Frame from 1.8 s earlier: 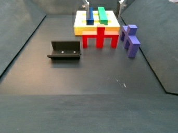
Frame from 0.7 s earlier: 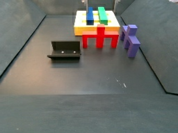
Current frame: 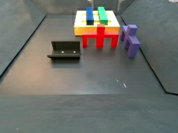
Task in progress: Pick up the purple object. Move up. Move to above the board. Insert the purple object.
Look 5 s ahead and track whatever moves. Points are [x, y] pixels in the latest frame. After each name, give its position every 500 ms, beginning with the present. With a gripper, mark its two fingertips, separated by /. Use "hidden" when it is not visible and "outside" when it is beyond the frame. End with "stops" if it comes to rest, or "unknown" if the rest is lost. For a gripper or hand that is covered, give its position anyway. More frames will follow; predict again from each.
gripper: [94, 10]/[116, 10] [106, 11]/[128, 13] [112, 11]/[133, 15] [114, 10]/[131, 15] [116, 12]/[127, 20] [124, 17]/[130, 25] [127, 22]/[131, 30] [128, 26]/[133, 35] [127, 26]/[133, 35] [129, 28]/[132, 32] [131, 28]/[134, 32]

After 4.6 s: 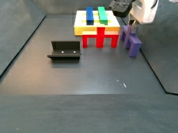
purple three-legged block: [131, 40] [131, 40] [131, 38] [135, 25] [146, 1] hidden hidden hidden hidden hidden hidden
gripper: [130, 28]/[133, 32] [131, 28]/[134, 32] [129, 28]/[132, 32] [133, 17]/[136, 21] outside outside outside outside outside outside outside

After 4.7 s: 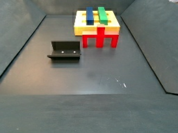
purple three-legged block: hidden hidden hidden [95, 1] [95, 1] [96, 3] [96, 5] stops

